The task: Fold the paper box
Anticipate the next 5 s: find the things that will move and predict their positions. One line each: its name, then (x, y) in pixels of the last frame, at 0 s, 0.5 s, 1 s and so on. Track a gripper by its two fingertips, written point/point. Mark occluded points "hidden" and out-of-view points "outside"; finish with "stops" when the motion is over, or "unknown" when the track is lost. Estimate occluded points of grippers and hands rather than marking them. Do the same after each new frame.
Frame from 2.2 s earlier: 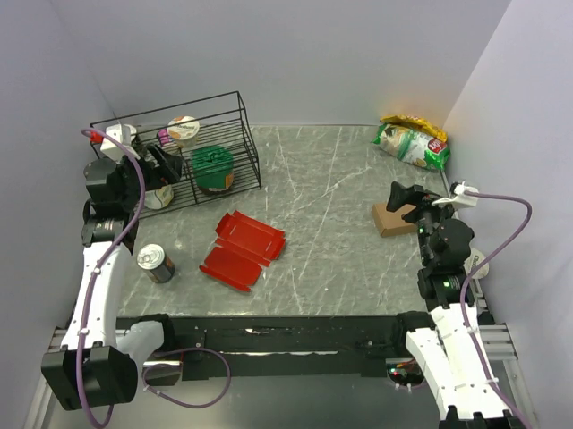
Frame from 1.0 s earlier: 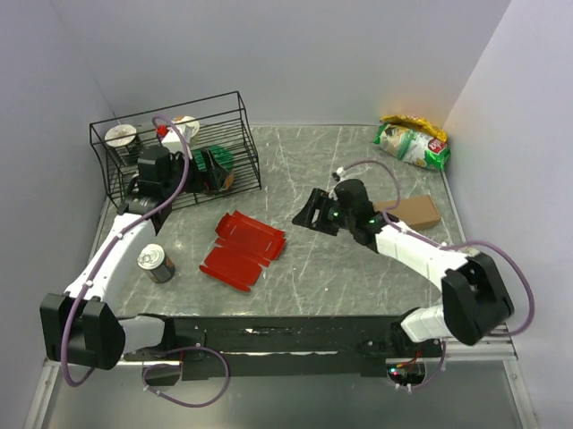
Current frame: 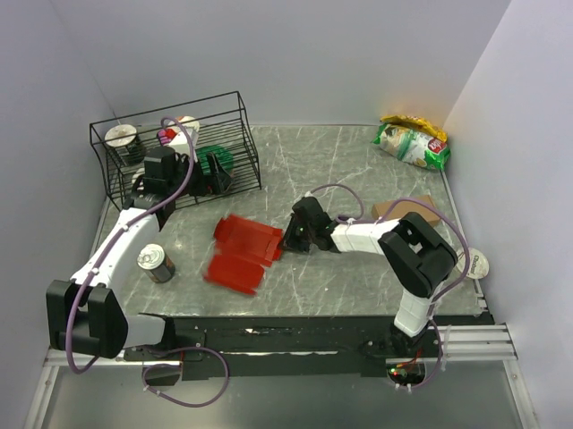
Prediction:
red paper box: (244, 253) (265, 234) (283, 220) (282, 228) (285, 227) (287, 225) (287, 225) (288, 236) (290, 243) (291, 242) (300, 238)
robot's left gripper: (207, 180)/(232, 179) (210, 176)/(231, 177) (227, 187)/(241, 187) (243, 194)/(256, 198) (222, 177)/(237, 183) (244, 193)/(254, 198) (259, 206)/(259, 206) (257, 217)/(257, 217) (259, 222)/(259, 222) (259, 223)/(259, 223) (236, 194)/(256, 207)
robot's right gripper: (279, 246)/(280, 246) (306, 217)/(306, 217) (318, 206)/(318, 206) (320, 210)/(320, 210) (324, 209)/(324, 209) (324, 210)/(324, 210) (322, 214)/(326, 212) (315, 201)/(336, 183) (289, 227)/(298, 211) (297, 219)/(297, 218) (307, 220)/(307, 220)

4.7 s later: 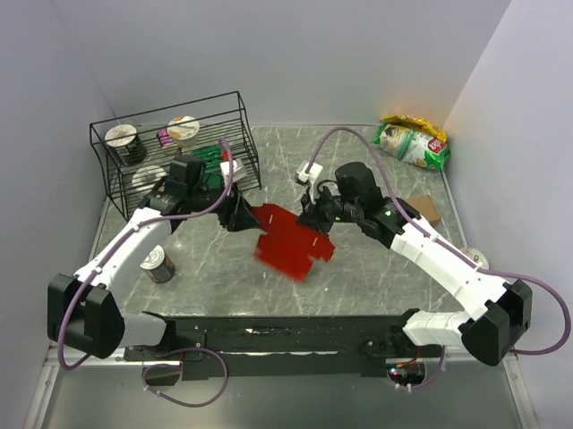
red paper box: (291, 240) (304, 236) (302, 237) (300, 239) (299, 243) (299, 247) (298, 252) (297, 259) (295, 265) stops
robot's left gripper: (255, 213)/(261, 225) (236, 201)/(255, 213) (254, 214)/(266, 226) (269, 216)/(275, 226) (278, 220)/(280, 222) (286, 226)/(288, 227) (285, 237)/(286, 238) (275, 245)/(292, 250) (266, 230)/(283, 240) (279, 213)/(294, 226) (287, 218)/(300, 227)
robot's right gripper: (297, 221)/(297, 221) (314, 216)/(314, 216) (316, 215)/(316, 215) (315, 216)/(315, 216) (317, 214)/(317, 214) (318, 216)/(318, 216) (310, 231)/(310, 231) (307, 242)/(307, 242) stops

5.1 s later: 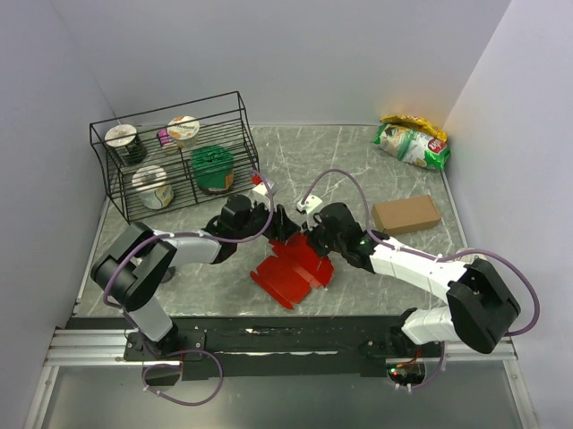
red paper box: (294, 267) (293, 266) (292, 266) (290, 263) (286, 259) stops
robot's left gripper: (288, 221)/(300, 228) (294, 230)/(307, 234) (261, 206)/(281, 209) (241, 209)/(260, 209) (242, 213)/(259, 210) (252, 209)/(266, 208) (263, 214)/(273, 216) (270, 218)/(273, 219) (275, 229)/(277, 229) (276, 230)/(280, 231) (276, 238)/(280, 239)
robot's right gripper: (307, 242)/(307, 242) (310, 242)/(310, 242) (308, 241)/(308, 241) (300, 241)/(300, 241) (294, 233)/(294, 233) (294, 234)/(294, 234) (294, 234)/(294, 234) (295, 234)/(295, 234) (298, 235)/(298, 235) stops

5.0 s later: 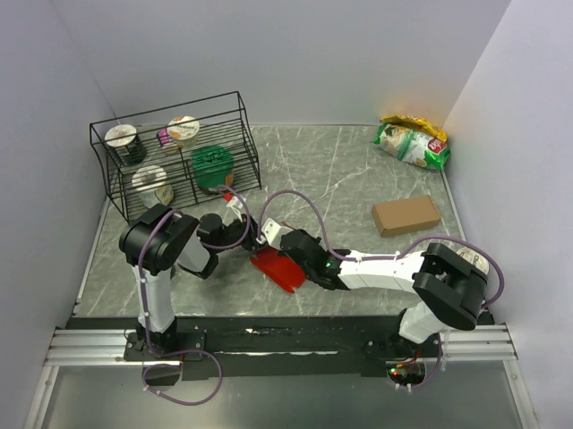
red paper box: (286, 256) (286, 256) (285, 257) (284, 259) (285, 261) (289, 262) (286, 261) (283, 262) (279, 266) (276, 269) (274, 263)
robot's left gripper: (276, 237)/(280, 238) (278, 240)/(282, 241) (280, 227)/(286, 234) (280, 222)/(284, 226) (284, 226)/(286, 227) (286, 229)/(286, 229) (273, 228)/(273, 228) (272, 228)/(272, 228) (271, 228)/(271, 228) (268, 230)/(278, 237) (254, 216)/(270, 221)
robot's right gripper: (300, 235)/(300, 235) (301, 236)/(301, 236) (301, 236)/(301, 236) (297, 239)/(300, 235) (292, 257)/(301, 241) (293, 240)/(315, 223) (299, 233)/(309, 227) (294, 230)/(297, 228) (292, 238)/(295, 236) (292, 244)/(293, 243) (297, 238)/(297, 238)

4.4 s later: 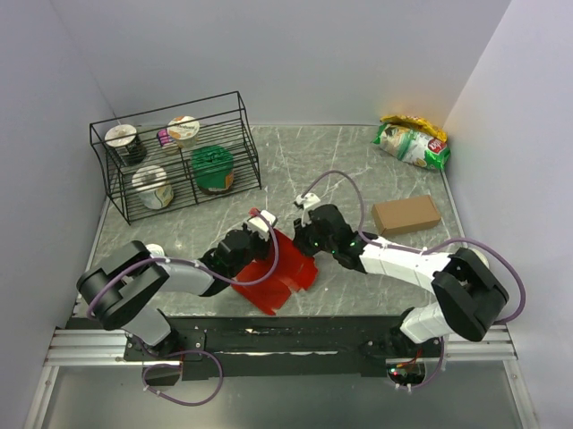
red paper box: (276, 270) (275, 264) (273, 259) (272, 253) (276, 249) (278, 247) stops
robot's left gripper: (268, 230)/(275, 235) (258, 220)/(273, 227) (257, 209)/(274, 212) (252, 204)/(269, 204) (244, 200)/(259, 199) (240, 208)/(255, 206) (249, 211)/(262, 213) (258, 216)/(268, 221) (261, 219)/(268, 223) (263, 229)/(269, 232) (266, 223)/(272, 226)
robot's right gripper: (293, 243)/(295, 242) (296, 239)/(296, 239) (296, 237)/(296, 237) (292, 232)/(292, 232) stops

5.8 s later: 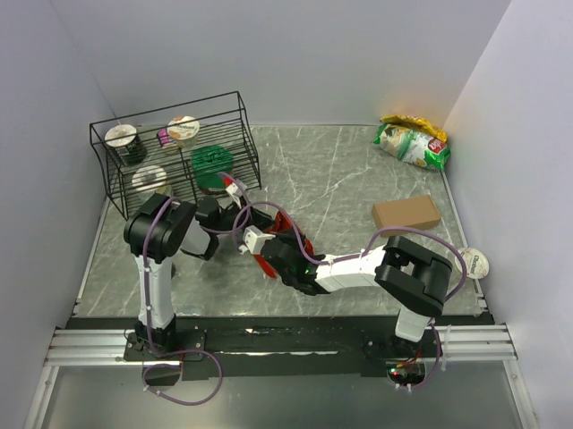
red paper box: (280, 243) (280, 241) (280, 239) (280, 237) (280, 235) (278, 234) (277, 232) (281, 228) stops
robot's left gripper: (272, 218)/(277, 222) (277, 214)/(282, 220) (280, 212)/(285, 219) (283, 211)/(289, 217) (289, 212)/(292, 215) (278, 228)/(280, 229) (274, 233)/(276, 234) (277, 236)/(279, 235) (288, 243)/(295, 239) (249, 195)/(266, 190) (243, 204)/(263, 201)
robot's right gripper: (292, 228)/(292, 228) (293, 227)/(293, 227) (293, 227)/(293, 227) (295, 227)/(295, 227) (295, 227)/(295, 227) (289, 226)/(289, 226) (284, 216)/(284, 216) (276, 219)/(289, 201) (305, 204)/(332, 202) (306, 208)/(331, 208) (301, 213)/(323, 212)

